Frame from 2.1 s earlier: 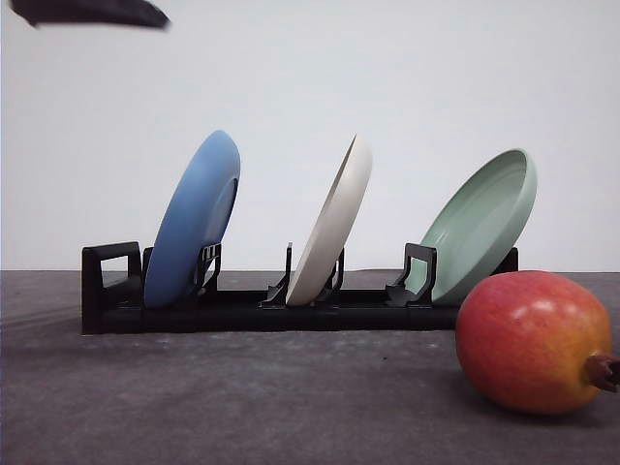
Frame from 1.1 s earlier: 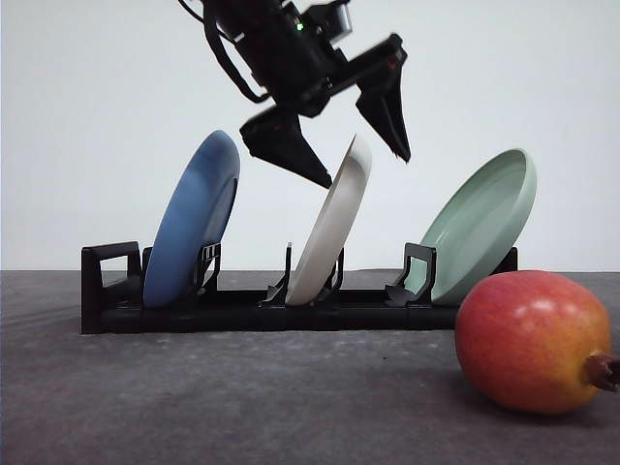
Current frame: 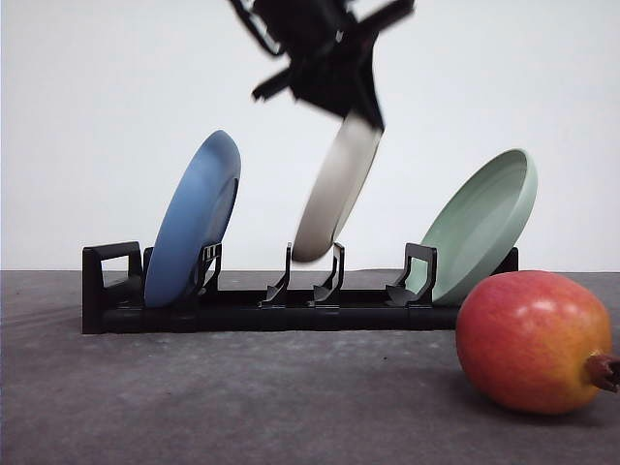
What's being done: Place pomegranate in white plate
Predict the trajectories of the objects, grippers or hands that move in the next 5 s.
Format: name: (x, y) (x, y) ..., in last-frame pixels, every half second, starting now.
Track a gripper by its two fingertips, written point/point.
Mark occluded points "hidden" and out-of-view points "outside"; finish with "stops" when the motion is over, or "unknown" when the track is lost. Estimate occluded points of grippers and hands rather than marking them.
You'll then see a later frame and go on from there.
white plate: (342, 175) (317, 31) (237, 40) (167, 179) (141, 361) (159, 393) stops
red pomegranate: (535, 343) (535, 343) (535, 343) (535, 343) (535, 343) (535, 343) (535, 343) (535, 343) (535, 343) (537, 344) (448, 332)
robot's left gripper: (391, 135)/(391, 135) outside outside (255, 182)/(255, 182) (249, 401)/(249, 401) (248, 379)/outside (219, 253)/(298, 302) outside outside outside outside
robot's right gripper: outside outside outside outside outside outside outside/(561, 17) (482, 129)/(548, 188) (457, 285)/(540, 319) (465, 367)/(546, 392) (486, 340)/(553, 359)

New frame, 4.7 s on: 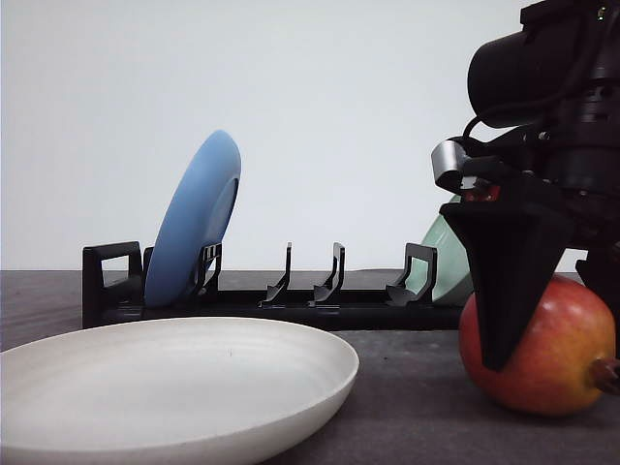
red pomegranate: (539, 344) (388, 324) (237, 304) (172, 320) (161, 337) (154, 336) (155, 336) (155, 336) (154, 335) (157, 336) (161, 337)
robot's right gripper: (488, 377)/(558, 397) (391, 249)/(451, 273) (175, 288)/(253, 311) (88, 381)/(180, 389) (78, 381)/(202, 388) (136, 139)/(241, 190) outside outside outside stops

